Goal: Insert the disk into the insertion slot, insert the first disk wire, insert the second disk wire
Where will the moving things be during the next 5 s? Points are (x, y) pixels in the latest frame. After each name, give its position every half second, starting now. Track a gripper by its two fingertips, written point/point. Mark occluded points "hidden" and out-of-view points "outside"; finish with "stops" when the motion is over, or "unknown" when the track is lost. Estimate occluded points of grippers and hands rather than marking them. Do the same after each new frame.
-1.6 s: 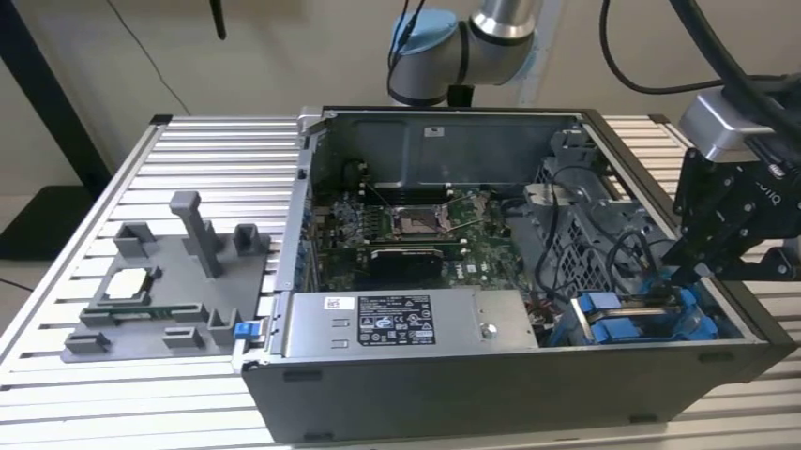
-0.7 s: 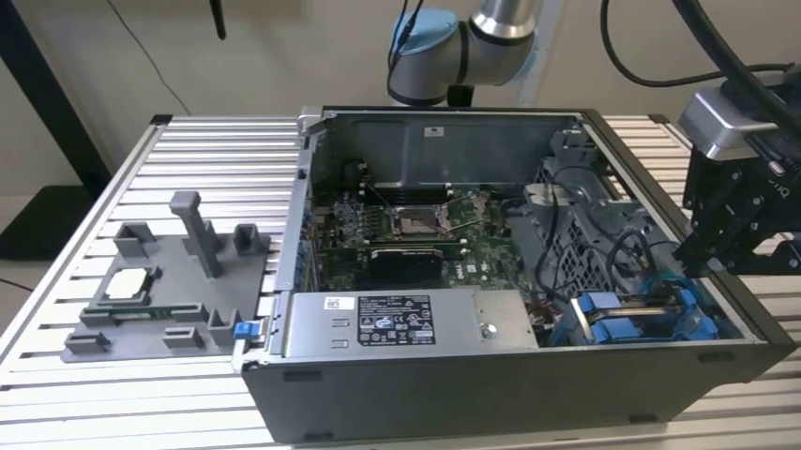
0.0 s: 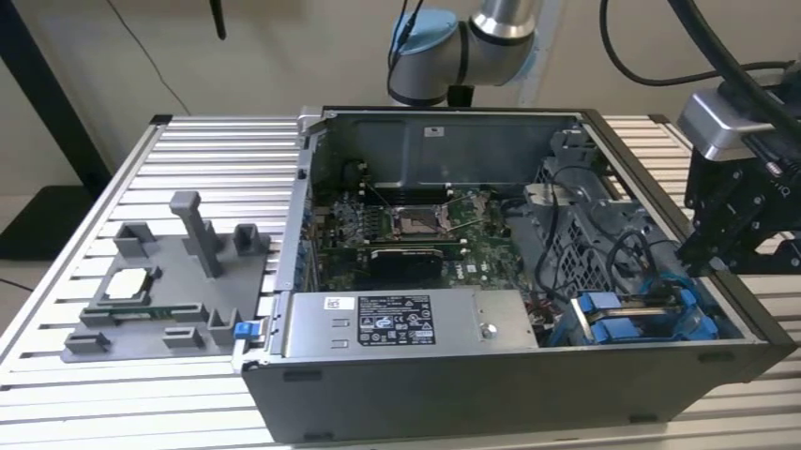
gripper: (676, 219)/(730, 298) (677, 219)/(730, 298) (678, 218)/(732, 298) (679, 218)/(733, 298) (680, 218)/(734, 298) (679, 218)/(733, 297) (679, 217)/(733, 295) (681, 212)/(735, 290) (679, 205)/(732, 282) stops

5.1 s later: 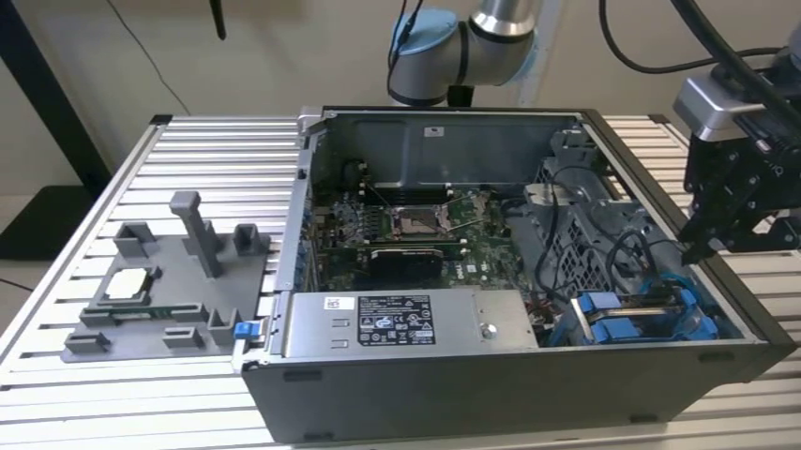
gripper: (676, 204)/(728, 278) (676, 207)/(727, 281) (692, 253)/(692, 253) (695, 254)/(695, 254) (679, 211)/(731, 287) (680, 213)/(733, 289) (681, 214)/(735, 291) (681, 215)/(734, 291) (685, 232)/(718, 281) (692, 261)/(692, 261) (691, 260)/(691, 260)

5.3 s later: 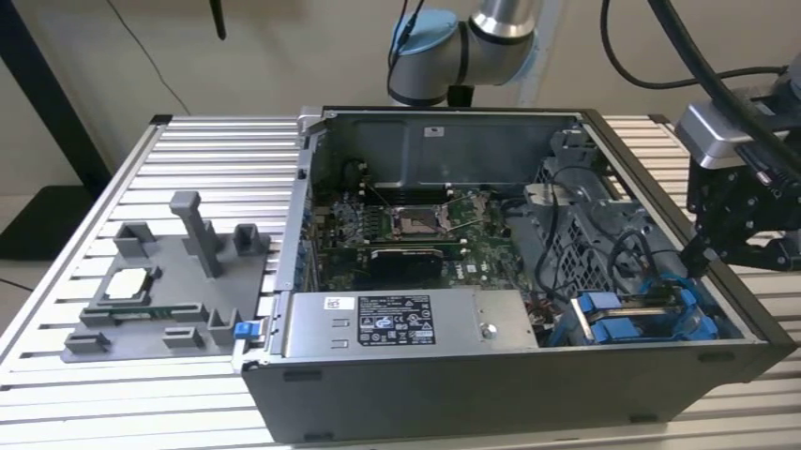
gripper: (691, 260)/(691, 260) (691, 260)/(691, 260) (692, 256)/(692, 256) (695, 246)/(695, 246) (691, 241)/(691, 241) (691, 243)/(691, 243) (680, 206)/(734, 284) (680, 215)/(733, 293) (694, 264)/(694, 264) (689, 257)/(689, 257) (689, 257)/(689, 257)

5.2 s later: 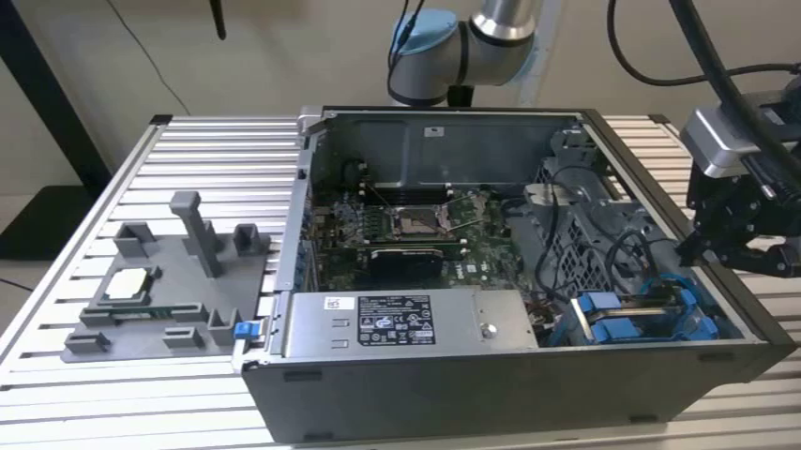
black disk cable: (640, 251) (635, 243) (627, 234) (617, 230) (609, 229) (602, 229) (599, 232) (601, 235) (603, 238) (603, 240) (604, 245)
gripper: (689, 257)/(689, 257) (686, 248)/(686, 248) (676, 239)/(676, 239) (661, 238)/(661, 238) (642, 239)/(642, 239) (629, 243)/(629, 243) (627, 251)/(627, 251) (631, 259)/(631, 259) (631, 259)/(631, 259) (633, 265)/(633, 265) (634, 272)/(634, 272)

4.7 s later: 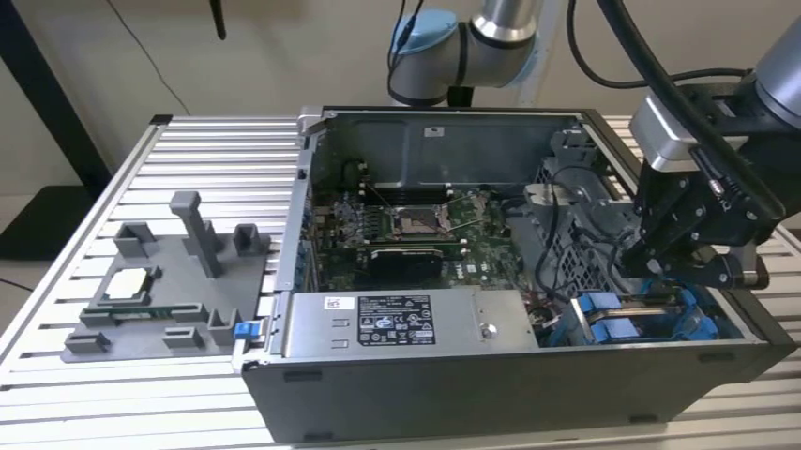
gripper: (633, 268)/(633, 268) (634, 275)/(634, 275) (633, 279)/(633, 279) (632, 280)/(632, 280) (633, 281)/(633, 281) (635, 282)/(635, 282) (636, 283)/(636, 283) (636, 284)/(636, 284) (639, 285)/(639, 285) stops

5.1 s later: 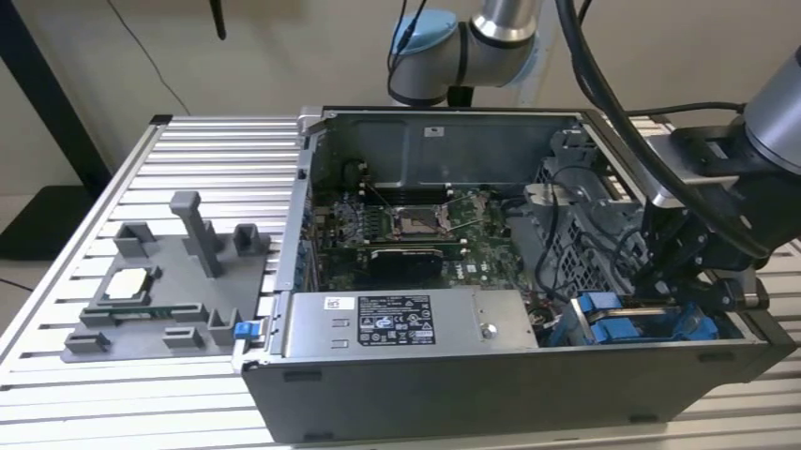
gripper: (643, 288)/(643, 288) (642, 288)/(642, 288) (642, 289)/(642, 289) (641, 291)/(641, 291) (630, 246)/(670, 327) (636, 237)/(678, 319) (642, 228)/(686, 310) (649, 216)/(696, 299) (661, 198)/(711, 282) stops

